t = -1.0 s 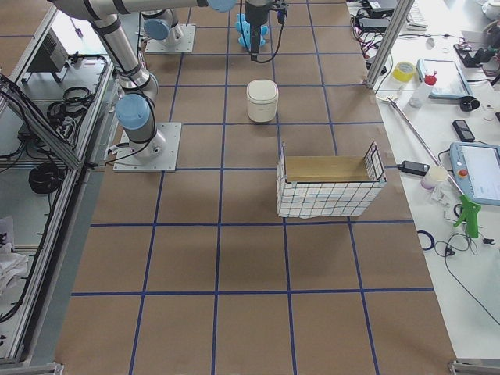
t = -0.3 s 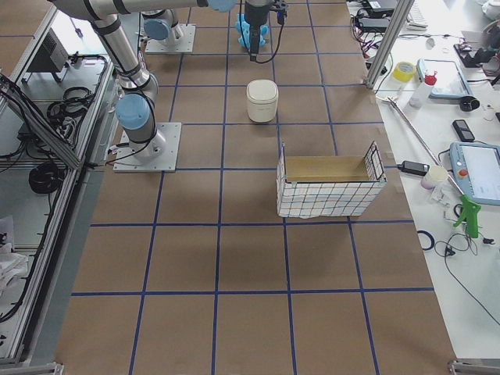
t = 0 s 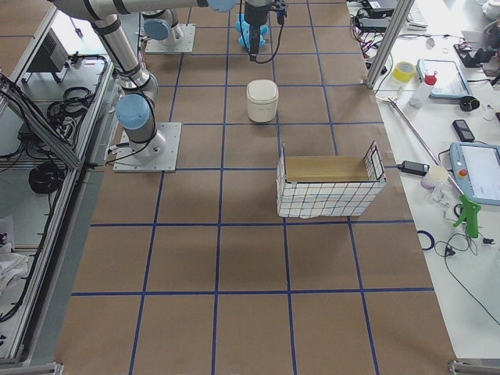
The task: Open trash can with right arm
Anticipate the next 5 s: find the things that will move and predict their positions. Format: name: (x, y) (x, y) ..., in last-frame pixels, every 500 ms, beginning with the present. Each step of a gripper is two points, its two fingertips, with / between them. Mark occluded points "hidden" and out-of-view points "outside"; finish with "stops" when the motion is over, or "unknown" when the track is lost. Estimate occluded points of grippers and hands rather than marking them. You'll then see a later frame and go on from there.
cream trash can lid: (262, 89) (262, 89) (262, 89) (262, 89) (262, 89) (262, 89) (262, 89) (262, 89) (262, 89) (262, 84) (261, 77)
black robot gripper: (253, 61)/(253, 60) (254, 62)/(254, 61) (254, 63)/(254, 62) (257, 68)/(257, 67) (262, 77)/(262, 76) (264, 84)/(264, 84) (264, 89)/(264, 88) (263, 93)/(263, 92) (262, 96)/(262, 95) (264, 92)/(264, 92) (267, 82)/(267, 81)

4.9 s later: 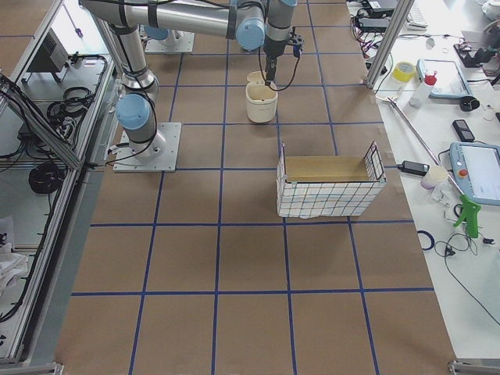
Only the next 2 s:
black robot gripper: (268, 85)/(268, 84) (264, 68)/(264, 68) (262, 63)/(262, 62) stops

